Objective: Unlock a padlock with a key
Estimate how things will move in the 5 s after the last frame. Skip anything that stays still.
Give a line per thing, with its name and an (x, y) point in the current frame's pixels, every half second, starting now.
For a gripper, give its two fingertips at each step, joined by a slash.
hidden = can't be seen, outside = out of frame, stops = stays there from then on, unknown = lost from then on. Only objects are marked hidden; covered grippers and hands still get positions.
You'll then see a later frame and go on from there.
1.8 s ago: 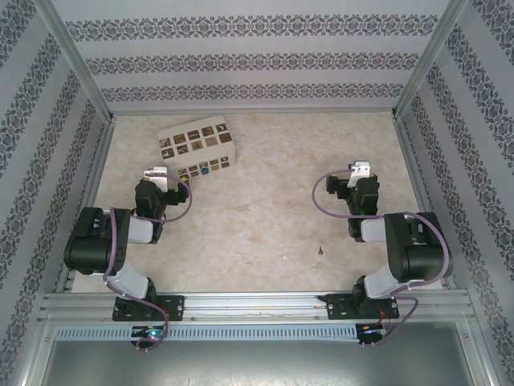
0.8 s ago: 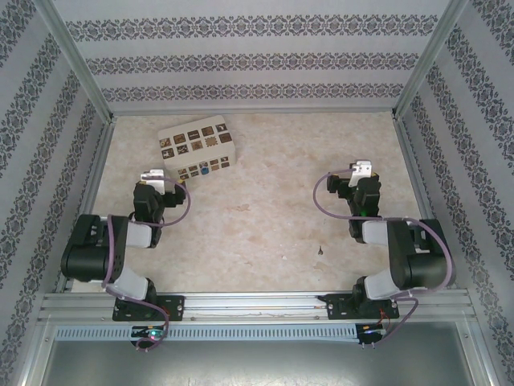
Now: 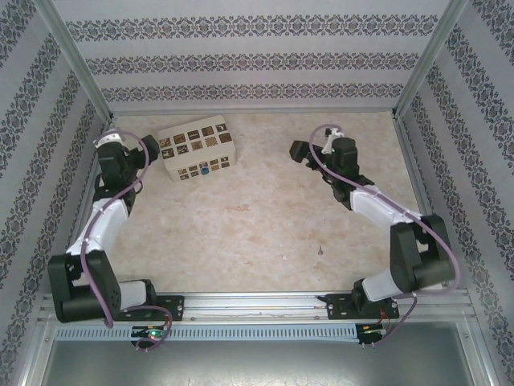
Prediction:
beige patterned box: (197, 147) (197, 147) (198, 147) (199, 147) (208, 152) (228, 163) (248, 173) (258, 178) stops
small blue padlock: (205, 170) (205, 170) (205, 170) (206, 170) (213, 176) (228, 187) (245, 197) (253, 203) stops
robot's left gripper: (126, 150)/(150, 138) (140, 154)/(155, 137) (151, 147)/(163, 129) (164, 148)/(174, 130) (176, 149)/(188, 132) (199, 153)/(214, 139) (224, 160)/(241, 149) (230, 163)/(249, 153) (217, 165)/(237, 158) (200, 190)/(221, 182) (200, 189)/(221, 182)
robot's right gripper: (294, 142)/(316, 149) (252, 133)/(271, 142) (231, 127)/(249, 136) (215, 130)/(233, 139) (223, 142)/(241, 149) (243, 158)/(261, 165) (266, 175)/(285, 182) (275, 177)/(297, 184) (303, 192)/(327, 199) (321, 239)/(336, 247) (318, 248)/(328, 254)

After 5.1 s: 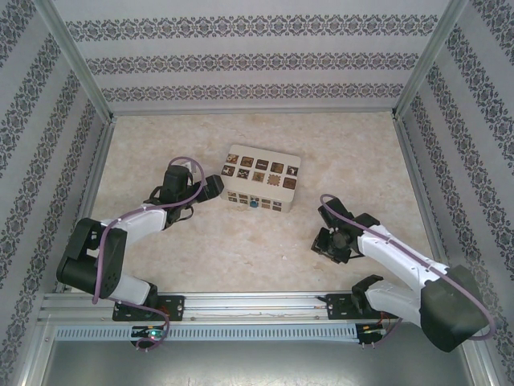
robot's left gripper: (200, 189)/(221, 182) (201, 187)/(222, 181) (200, 187)/(221, 180) (199, 185)/(220, 178) (194, 181)/(216, 174) (202, 165)/(221, 158) (220, 151)/(232, 143) (238, 146)/(246, 141) (265, 157)/(273, 155) (273, 158)/(280, 158) (274, 158)/(275, 158)
robot's right gripper: (317, 248)/(327, 253) (317, 249)/(325, 252) (318, 250)/(323, 252) (319, 251)/(321, 252) (321, 245)/(321, 245) (317, 210)/(318, 210) (300, 176)/(300, 176) (281, 161)/(281, 161) (275, 160)/(276, 160) stops

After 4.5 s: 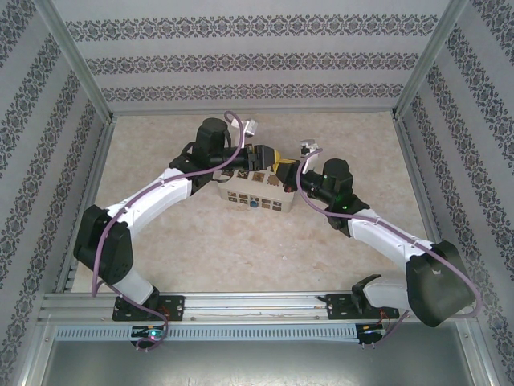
small metal key: (275, 162) (274, 160) (269, 159) (261, 162) (262, 167) (261, 169) (260, 169) (263, 171) (268, 175) (273, 179) (271, 181)
robot's left gripper: (273, 158)/(280, 158) (274, 158)/(275, 158) (268, 156)/(268, 156) (259, 161)/(259, 161) (261, 165)/(261, 165) (261, 166)/(261, 166) (261, 166)/(261, 166) (253, 161)/(260, 167) (220, 174)/(236, 181) (234, 200)/(248, 201) (238, 202)/(252, 203)
robot's right gripper: (274, 160)/(275, 160) (274, 160)/(274, 160) (279, 160)/(284, 158) (276, 164)/(279, 161) (259, 171)/(261, 169) (259, 169)/(260, 168) (259, 168)/(259, 168) (263, 169)/(263, 169) (276, 176)/(277, 176) (277, 182)/(278, 182) (273, 182)/(274, 182)

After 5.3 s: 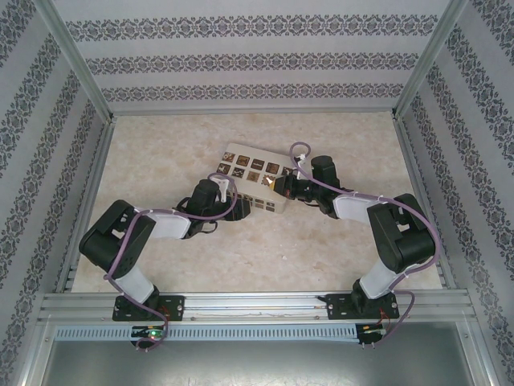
beige patterned box: (255, 177) (255, 177) (255, 177) (255, 177) (256, 176) (257, 174) (259, 174) (265, 172) stops
small metal key: (268, 182) (268, 182) (268, 182) (268, 182) (268, 182) (268, 182) (271, 182) (271, 209) (271, 214) (269, 210) (269, 203)
robot's left gripper: (239, 206)/(252, 206) (243, 203)/(254, 204) (245, 203)/(254, 203) (251, 203)/(259, 204) (252, 202)/(260, 202) (253, 201)/(257, 201) (255, 200)/(259, 199) (261, 196)/(264, 194) stops
robot's right gripper: (270, 184)/(270, 184) (270, 184)/(271, 184) (270, 184)/(270, 184) (270, 184)/(270, 184) (270, 184)/(270, 184) (270, 184)/(270, 184) (275, 182)/(275, 182) (272, 215)/(273, 215) (273, 216)/(274, 215) (272, 212)/(272, 212) (272, 204)/(272, 204)

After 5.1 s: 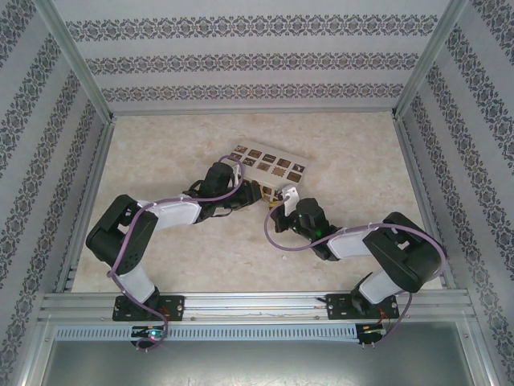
beige patterned box: (266, 173) (264, 172) (264, 172) (263, 171) (262, 170) (261, 168) (257, 165) (252, 162) (251, 162) (254, 164) (257, 165)
small metal key: (269, 202) (267, 200) (266, 199) (265, 199) (265, 198) (263, 195) (261, 192) (257, 188) (257, 188) (259, 192) (261, 195)
robot's left gripper: (261, 197)/(265, 195) (261, 197)/(264, 195) (261, 197)/(264, 195) (260, 197)/(264, 195) (260, 196)/(264, 194) (260, 196)/(263, 194) (257, 189)/(261, 187) (254, 185)/(258, 183) (255, 189)/(259, 187) (257, 194)/(261, 191) (251, 194)/(260, 189)
robot's right gripper: (271, 203)/(271, 203) (269, 201)/(269, 201) (269, 201)/(269, 201) (269, 200)/(269, 200) (268, 199)/(268, 199) (266, 197)/(266, 197) (261, 189)/(262, 189) (256, 185)/(257, 185) (258, 190)/(258, 190) (260, 194)/(260, 194) (261, 195)/(261, 195)

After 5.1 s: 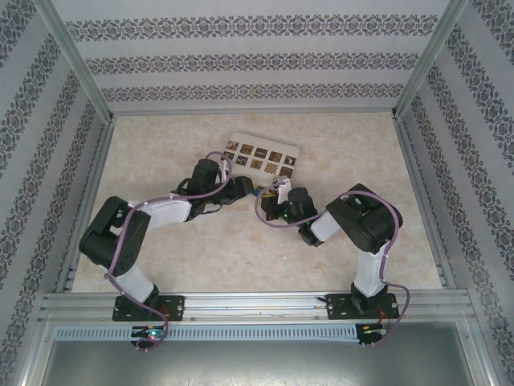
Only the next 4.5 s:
robot's left gripper: (247, 192)/(256, 187) (224, 194)/(233, 189) (220, 204)/(228, 197) (226, 204)/(233, 196) (234, 199)/(239, 190) (243, 196)/(246, 188) (248, 192)/(250, 185) (250, 191)/(251, 188) stops
robot's right gripper: (261, 196)/(261, 195) (260, 198)/(260, 198) (256, 197)/(257, 197) (253, 195)/(254, 195) (251, 195)/(252, 195) (251, 195)/(251, 195) (251, 195)/(251, 195) (251, 195)/(251, 195) (254, 196)/(258, 197) (264, 196)/(276, 192)

